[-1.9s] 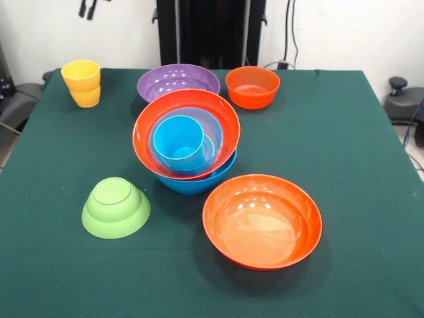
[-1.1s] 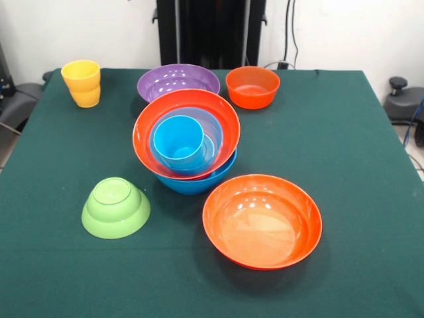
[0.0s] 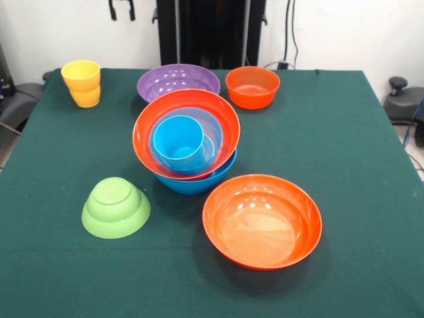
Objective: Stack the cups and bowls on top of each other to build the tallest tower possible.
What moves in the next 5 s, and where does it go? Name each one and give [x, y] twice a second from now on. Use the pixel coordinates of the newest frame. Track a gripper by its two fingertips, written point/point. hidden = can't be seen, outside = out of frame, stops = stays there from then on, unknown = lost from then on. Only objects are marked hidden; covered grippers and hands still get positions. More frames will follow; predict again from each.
gripper: [134, 21]/[121, 21] [138, 36]/[126, 37] [139, 51]/[126, 51] [138, 58]/[126, 57] [137, 59]/[125, 59] [132, 62]/[119, 63] [125, 65]/[112, 66] [122, 66]/[109, 67] [121, 66]/[108, 67] [121, 64]/[108, 66] [116, 61]/[103, 63]

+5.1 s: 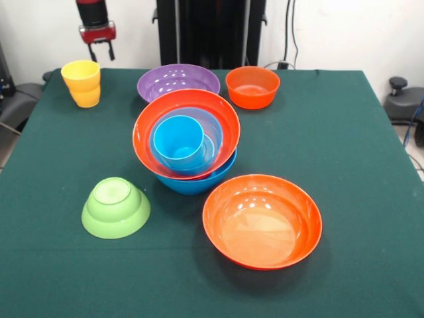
gripper: [115, 61]/[102, 63] [103, 59]/[90, 61] [105, 59]/[92, 60] [106, 58]/[93, 60] [104, 51]/[90, 53] [98, 47]/[83, 47] [96, 44]/[81, 44] [99, 43]/[84, 43] [104, 49]/[90, 48] stops

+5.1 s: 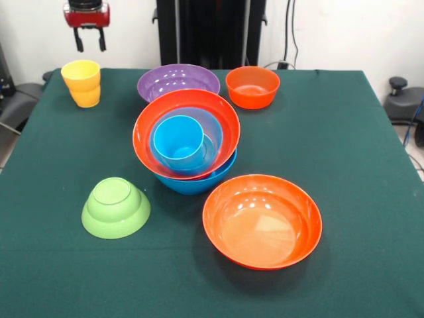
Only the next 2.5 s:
gripper: [104, 49]/[88, 50] [102, 56]/[86, 56] [96, 63]/[80, 62] [101, 78]/[87, 75] [115, 84]/[102, 82] [118, 81]/[105, 80]

